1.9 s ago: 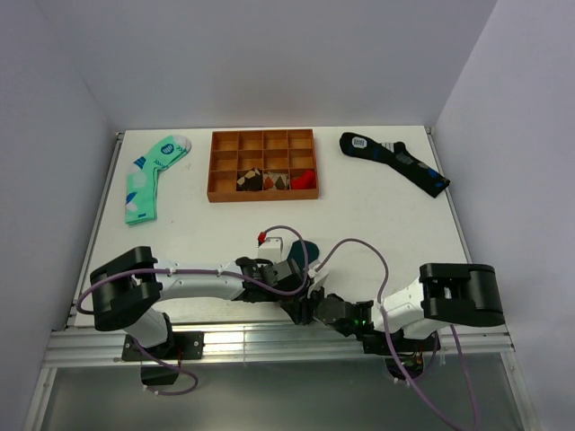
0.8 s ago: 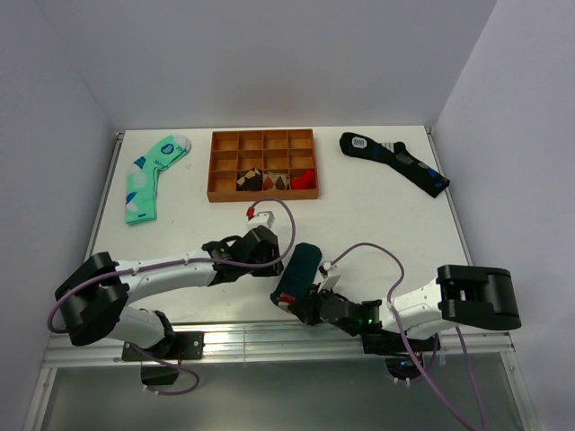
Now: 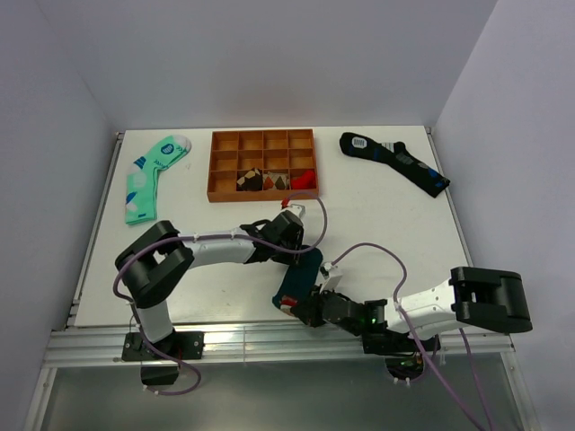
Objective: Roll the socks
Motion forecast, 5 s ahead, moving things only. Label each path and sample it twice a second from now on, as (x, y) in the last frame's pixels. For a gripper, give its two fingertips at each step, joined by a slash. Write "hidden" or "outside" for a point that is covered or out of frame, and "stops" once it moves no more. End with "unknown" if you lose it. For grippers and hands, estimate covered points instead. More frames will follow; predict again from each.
dark teal sock pair: (298, 277) (299, 279) (294, 273) (281, 267) stops
robot's left gripper: (290, 257)/(299, 259) (298, 255)/(298, 255) (284, 250)/(284, 250) (268, 242)/(268, 242) (266, 243)/(266, 243) (259, 249)/(269, 248) (269, 269)/(281, 272) (276, 285)/(288, 294) (286, 288)/(296, 301) stops
robot's right gripper: (292, 309)/(294, 308) (295, 310)/(297, 309) (296, 305)/(297, 305) (286, 295)/(287, 294) (285, 293)/(287, 293) (290, 291)/(292, 291) (293, 290)/(295, 290) stops

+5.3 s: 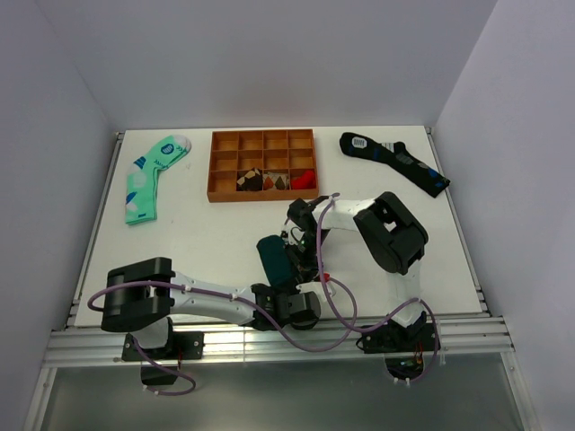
dark teal sock pair: (279, 264) (279, 264) (280, 264) (280, 264) (289, 274) (297, 284) (296, 282) (291, 277) (286, 274) stops
robot's left gripper: (284, 290)/(292, 303) (286, 289)/(294, 303) (289, 288)/(295, 298) (292, 292)/(294, 295) (297, 293)/(300, 295) (311, 308)/(312, 311) (309, 309)/(311, 311) (307, 306)/(309, 308) (287, 293)/(289, 294) (287, 294)/(289, 295) (286, 298)/(287, 299)
robot's right gripper: (296, 292)/(298, 292) (296, 292)/(298, 292) (296, 292)/(298, 292) (295, 290)/(298, 290) (294, 269)/(300, 270) (310, 261)/(317, 262) (331, 253)/(338, 256) (333, 251)/(338, 254) (314, 268)/(318, 268) (298, 272)/(304, 269) (290, 276)/(296, 271)

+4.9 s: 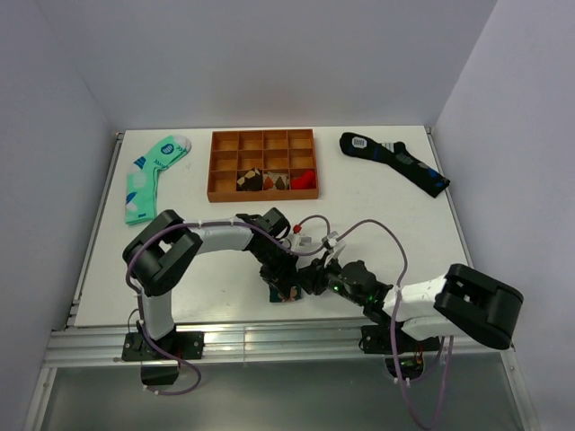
robot's right gripper: (291, 275)/(297, 270) (283, 283)/(289, 279) (297, 258)/(303, 252) (286, 297)/(293, 290) (280, 295)/(288, 285) (286, 292)/(294, 284) (291, 295)/(299, 288) (290, 289)/(297, 282) (284, 293)/(290, 285) (283, 293)/(288, 287) (282, 289)/(283, 289)

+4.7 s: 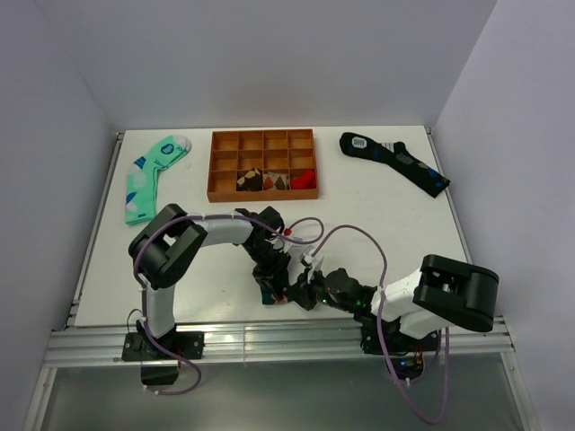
dark teal sock pair: (275, 277) (271, 274) (270, 269) (269, 267) (265, 270) stops
robot's left gripper: (278, 298)/(280, 299) (274, 294)/(277, 294) (273, 285)/(279, 286) (266, 258)/(274, 259) (258, 262)/(266, 263) (258, 269)/(265, 271) (259, 283)/(267, 286) (258, 285)/(267, 289) (260, 289)/(268, 293) (262, 290)/(269, 293) (266, 292)/(266, 292)

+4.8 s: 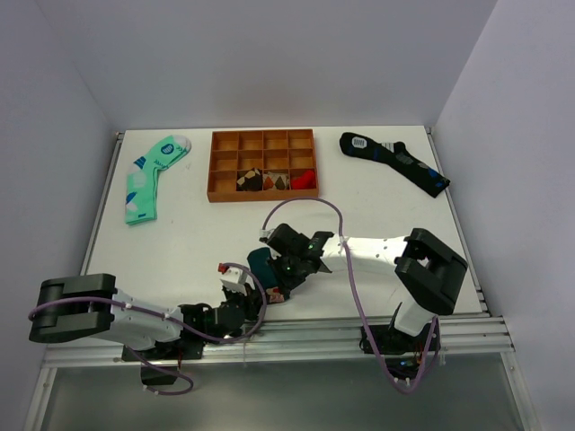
robot's left gripper: (266, 292)/(266, 292) (265, 294)/(265, 294) (269, 292)/(269, 292) (267, 289)/(267, 289) (263, 289)/(263, 289) (260, 288)/(260, 288) (260, 286)/(260, 286) stops
robot's right gripper: (281, 291)/(282, 291) (279, 293)/(285, 289) (280, 280)/(288, 275) (286, 282)/(293, 276) (279, 283)/(286, 275) (275, 289)/(281, 280) (275, 287)/(282, 278) (269, 286)/(275, 276) (269, 289)/(275, 279) (269, 293)/(275, 282) (270, 294)/(276, 283)

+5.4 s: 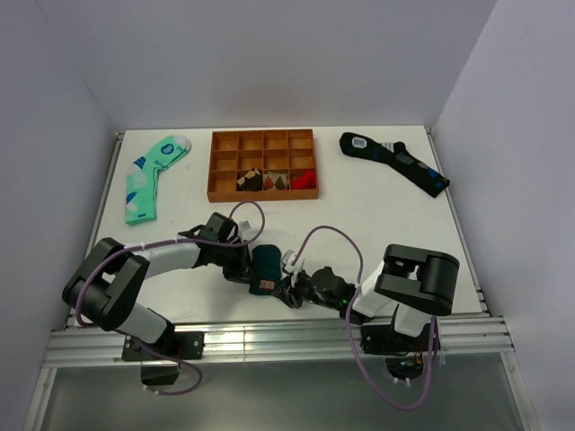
dark teal sock pair: (265, 270) (265, 269) (268, 268) (272, 268) (276, 266) (280, 264) (284, 264) stops
robot's left gripper: (259, 282)/(259, 282) (254, 279)/(254, 279) (256, 275)/(257, 275) (251, 271)/(256, 270) (250, 274)/(256, 275) (255, 269)/(262, 272) (269, 276)/(277, 281) (272, 265)/(282, 272) (276, 270)/(286, 277) stops
robot's right gripper: (270, 291)/(273, 286) (264, 291)/(267, 287) (274, 287)/(277, 285) (279, 287)/(283, 286) (285, 280)/(289, 279) (292, 277)/(295, 277) (296, 277)/(300, 276) stops

